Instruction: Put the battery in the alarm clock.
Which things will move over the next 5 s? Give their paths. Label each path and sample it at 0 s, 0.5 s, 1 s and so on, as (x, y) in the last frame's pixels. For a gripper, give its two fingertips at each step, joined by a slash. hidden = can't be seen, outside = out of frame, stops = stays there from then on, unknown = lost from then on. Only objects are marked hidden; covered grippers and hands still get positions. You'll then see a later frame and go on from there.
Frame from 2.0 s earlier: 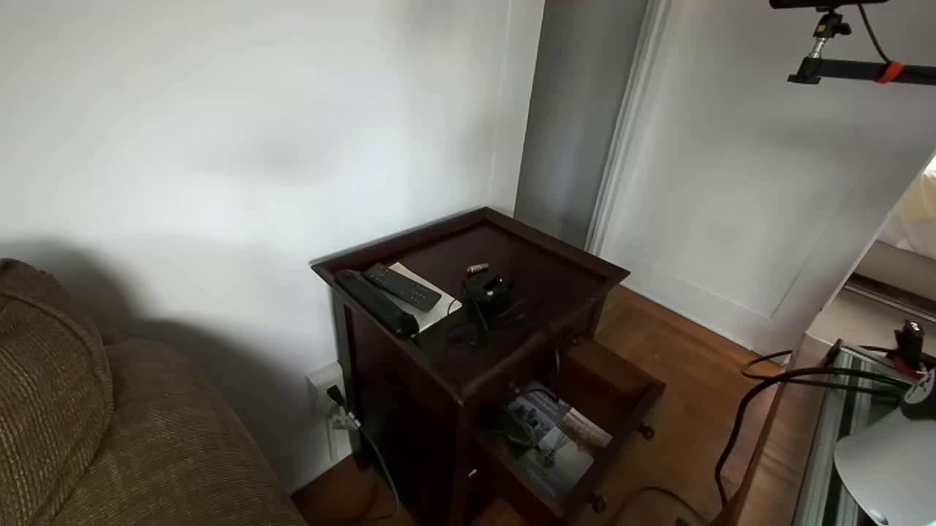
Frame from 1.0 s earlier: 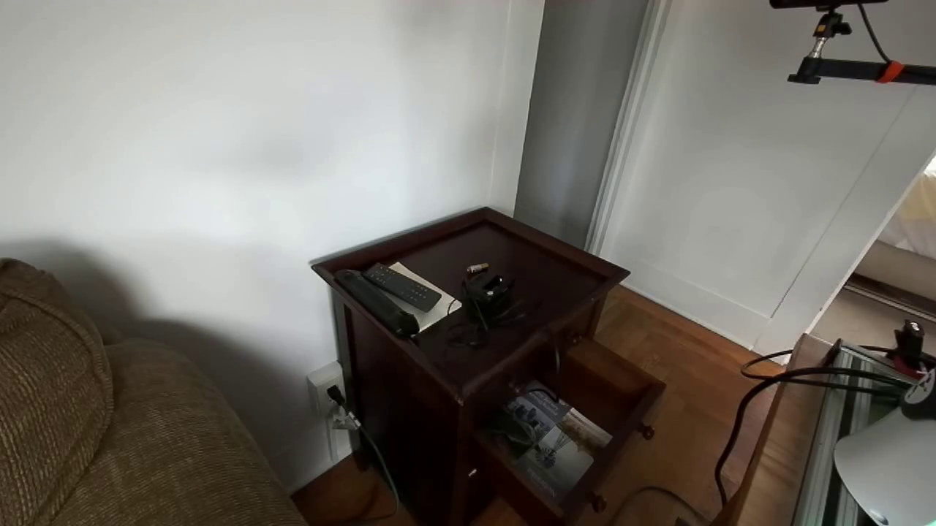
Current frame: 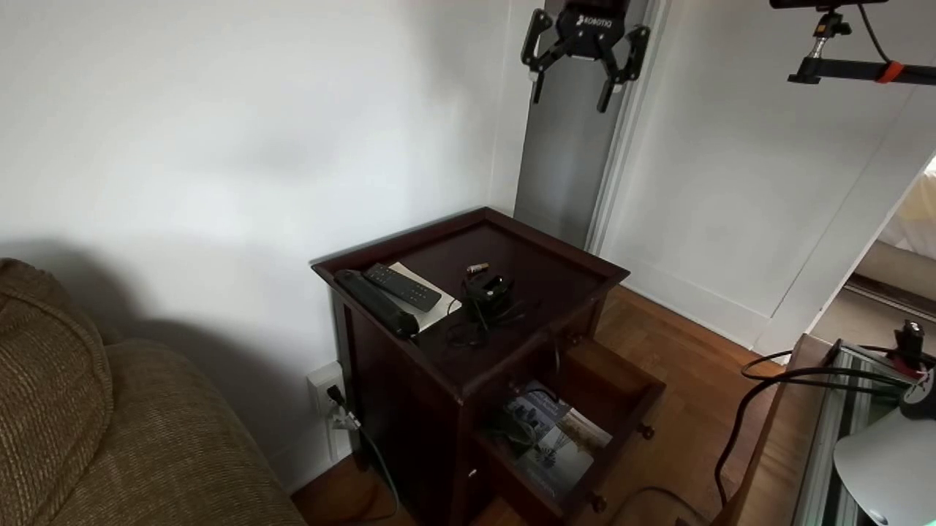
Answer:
gripper: (598, 111)/(538, 103) (559, 180)/(508, 169) (556, 175)/(505, 164) (560, 186)/(518, 170) (532, 224)/(494, 206) (517, 244)/(479, 230) (505, 256)/(468, 243) (496, 267)/(469, 257) (493, 269)/(464, 258) (480, 272)/(469, 267) (478, 270)/(472, 268)

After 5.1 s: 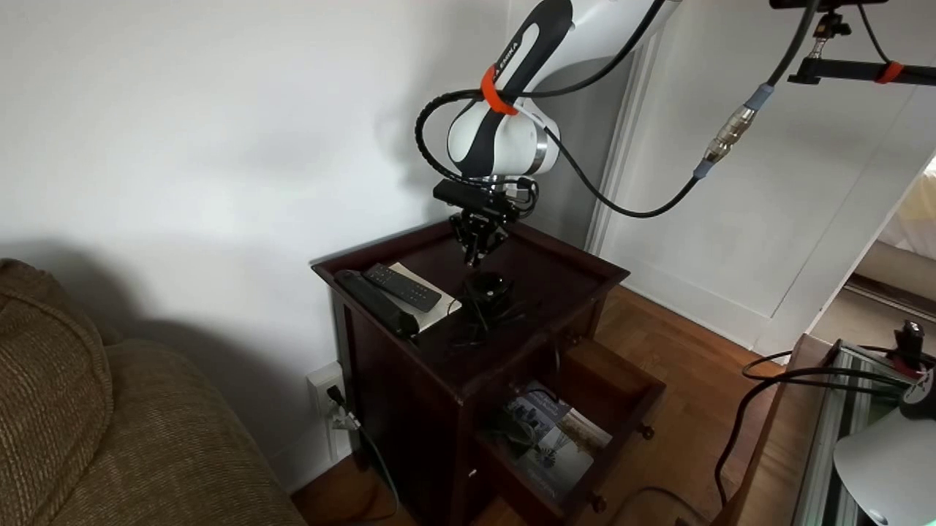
small cylindrical battery: (475, 262) (483, 255) (490, 248) (494, 259) (496, 265) (495, 271) (492, 274) (490, 277) stops
gripper: (476, 264)/(470, 261) (480, 239)/(473, 237) (496, 248)/(488, 247) (501, 264)/(493, 262) (502, 268)/(494, 265) (502, 278)/(495, 276) (495, 278)/(488, 275) stops

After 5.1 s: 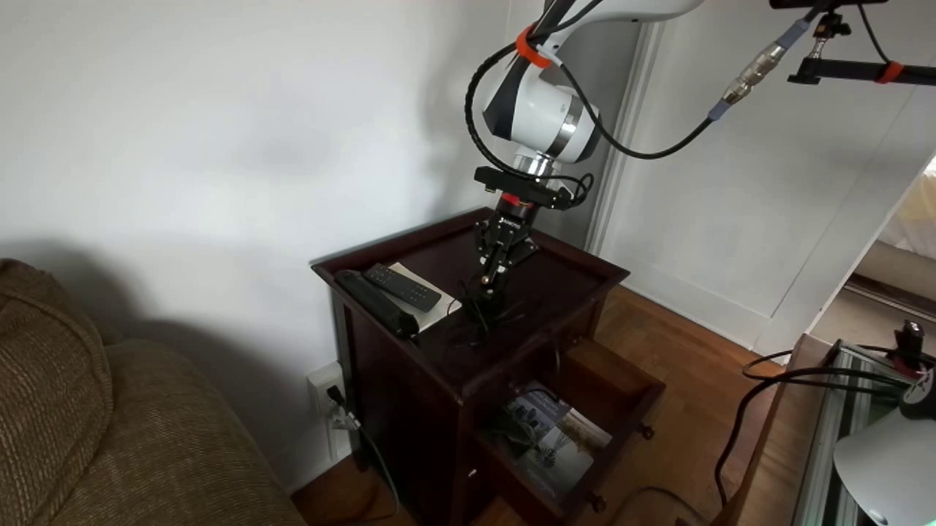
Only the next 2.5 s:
gripper: (493, 283)/(485, 279) (497, 281)/(472, 269) (497, 275)/(456, 258) (496, 248)/(451, 236) (496, 218)/(453, 212) (514, 205)/(480, 212)

